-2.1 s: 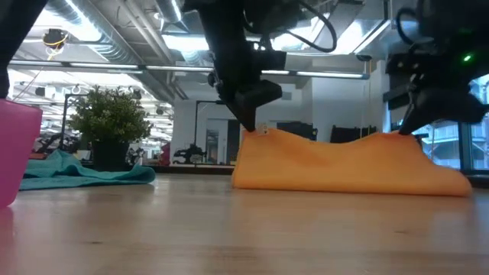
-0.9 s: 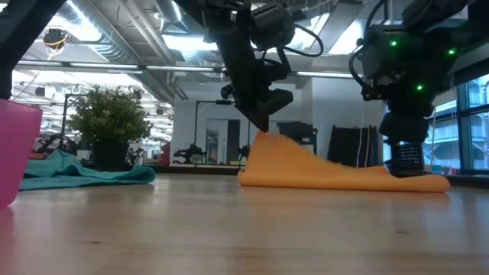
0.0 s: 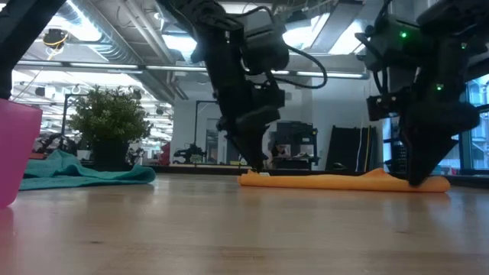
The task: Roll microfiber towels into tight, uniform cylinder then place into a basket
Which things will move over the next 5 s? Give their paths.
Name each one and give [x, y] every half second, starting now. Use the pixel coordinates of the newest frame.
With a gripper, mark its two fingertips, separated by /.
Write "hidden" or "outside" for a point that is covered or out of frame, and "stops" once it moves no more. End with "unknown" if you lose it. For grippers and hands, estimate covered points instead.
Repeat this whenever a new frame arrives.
orange microfiber towel: [343, 182] [336, 182] [302, 183] [302, 183] [302, 183] [301, 186] [315, 190] [314, 190] [321, 191] [331, 191] [339, 192]
robot's left gripper: [256, 166]/[260, 167] [248, 187]/[252, 187] [267, 182]/[271, 182] [254, 152]/[258, 153] [221, 185]/[225, 187] [227, 192]/[232, 193] [252, 189]/[259, 188] [250, 138]/[256, 137] [245, 188]/[251, 188] [254, 190]/[261, 189] [258, 149]/[263, 146]
robot's right gripper: [416, 187]/[413, 185] [405, 189]/[404, 185] [381, 176]/[382, 171] [367, 155]/[368, 153] [361, 166]/[362, 162] [374, 183]/[376, 178] [362, 179]/[364, 174] [356, 155]/[353, 156] [369, 186]/[362, 184] [359, 190]/[353, 185] [426, 165]/[395, 160]

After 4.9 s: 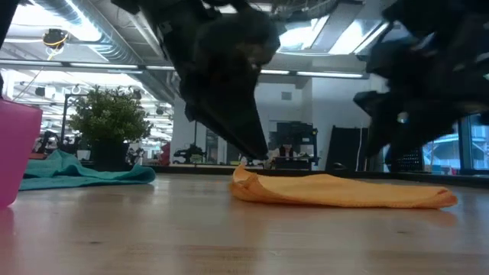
orange microfiber towel: [339, 192] [339, 192] [337, 191] [327, 190] [316, 185] [299, 171] [295, 170] [298, 174] [300, 177] stops
robot's left gripper: [259, 151]/[264, 149] [257, 147]/[263, 144] [260, 146]/[266, 142] [259, 145]/[264, 142] [256, 145]/[261, 141] [256, 137]/[261, 133] [258, 126]/[264, 121] [258, 126]/[264, 121] [258, 127]/[264, 122] [263, 130]/[269, 125] [261, 138]/[265, 137]
robot's right gripper: [391, 163]/[371, 158] [468, 174]/[422, 167] [456, 216]/[412, 201] [420, 206]/[417, 205] [378, 165]/[377, 165] [330, 152]/[330, 152] [313, 149]/[313, 148] [326, 159]/[326, 159] [329, 164]/[329, 162] [329, 154]/[327, 148] [358, 153]/[343, 151]

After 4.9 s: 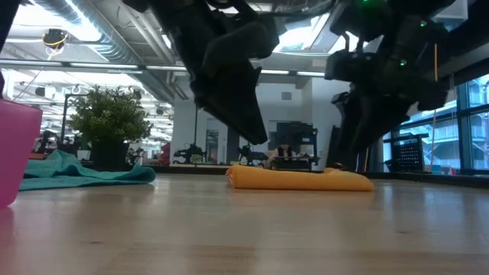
orange microfiber towel: [300, 180] [300, 180] [300, 180] [300, 180] [300, 181] [300, 182] [300, 182] [312, 179] [322, 174] [323, 169] [325, 163]
robot's left gripper: [260, 138]/[265, 137] [257, 144]/[261, 145] [257, 145]/[259, 146] [251, 149]/[255, 152] [253, 163]/[255, 168] [250, 181]/[251, 187] [245, 190]/[245, 191] [242, 189]/[242, 189] [253, 164]/[253, 164] [255, 138]/[255, 138] [254, 142]/[254, 142]
robot's right gripper: [355, 154]/[341, 151] [362, 153]/[345, 151] [362, 154]/[345, 151] [362, 156]/[344, 152] [352, 180]/[336, 171] [351, 198]/[337, 187] [348, 196]/[347, 196] [388, 186]/[387, 186] [414, 169]/[413, 170] [394, 160]/[393, 161] [387, 153]/[386, 154]

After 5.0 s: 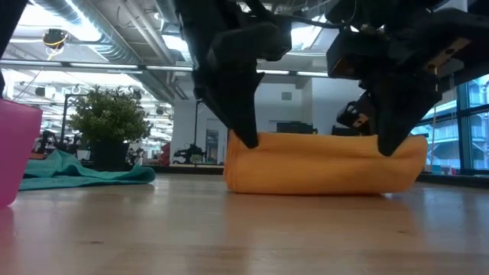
orange microfiber towel: [325, 163] [334, 171] [333, 174] [335, 175] [329, 177] [323, 180] [323, 181] [339, 174] [341, 179] [333, 182] [323, 183]
robot's left gripper: [254, 142]/[254, 142] [260, 168]/[260, 168] [260, 181]/[260, 181] [261, 190]/[261, 190] [260, 192]/[260, 192] [260, 193]/[260, 193] [259, 194]/[259, 194] [257, 199]/[257, 199] [258, 200]/[258, 200] [256, 200]/[256, 200] [258, 199]/[260, 200]
robot's right gripper: [387, 153]/[386, 154] [386, 154]/[385, 154] [383, 158]/[382, 158] [380, 158]/[379, 158] [366, 156]/[365, 156] [369, 177]/[369, 177] [367, 185]/[367, 185] [391, 153]/[391, 154] [398, 167]/[397, 168] [367, 191]/[367, 192] [370, 183]/[367, 192]

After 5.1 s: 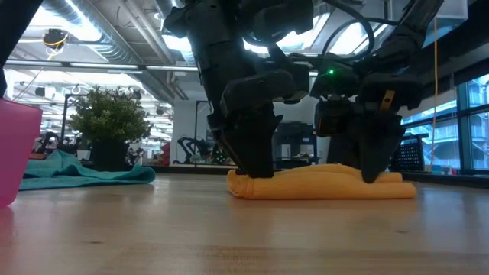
orange microfiber towel: [321, 183] [311, 173] [313, 177] [313, 178] stops
robot's left gripper: [258, 197]/[261, 198] [262, 134]/[264, 133] [261, 100]/[261, 101] [262, 142]/[262, 145] [271, 140]/[274, 143] [255, 168]/[256, 175] [234, 196]/[235, 205] [231, 206]/[231, 206] [229, 207]/[229, 207] [230, 207]/[230, 207] [233, 206]/[233, 206]
robot's right gripper: [370, 183]/[366, 193] [367, 182]/[363, 193] [366, 182]/[361, 193] [365, 182]/[361, 193] [363, 181]/[359, 192] [363, 181]/[359, 192] [361, 181]/[357, 192] [360, 173]/[356, 184] [346, 142]/[340, 151] [396, 128]/[373, 129] [386, 193]/[366, 186]

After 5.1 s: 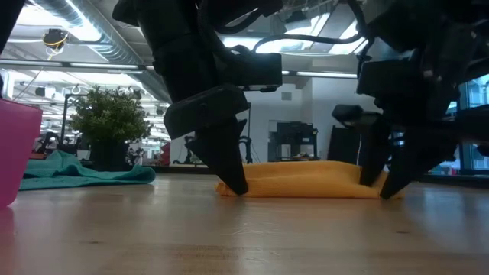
orange microfiber towel: [309, 180] [303, 180] [310, 180] [322, 176] [322, 171] [320, 171] [316, 173] [303, 178] [286, 178] [276, 183] [269, 183]
robot's left gripper: [233, 206]/[233, 206] [233, 207]/[233, 207] [229, 210]/[229, 210] [232, 211]/[232, 211] [232, 211]/[232, 211] [234, 214]/[234, 214] [233, 218]/[233, 218] [230, 219]/[230, 219] [231, 219]/[231, 219] [232, 218]/[232, 218] [237, 194]/[237, 194]
robot's right gripper: [384, 198]/[365, 190] [373, 208]/[363, 202] [388, 205]/[387, 204] [395, 173]/[394, 173] [381, 139]/[381, 139] [381, 138]/[381, 139] [365, 140]/[365, 141] [348, 158]/[348, 159] [319, 159]/[319, 160] [305, 175]/[305, 176] [304, 187]/[304, 188]

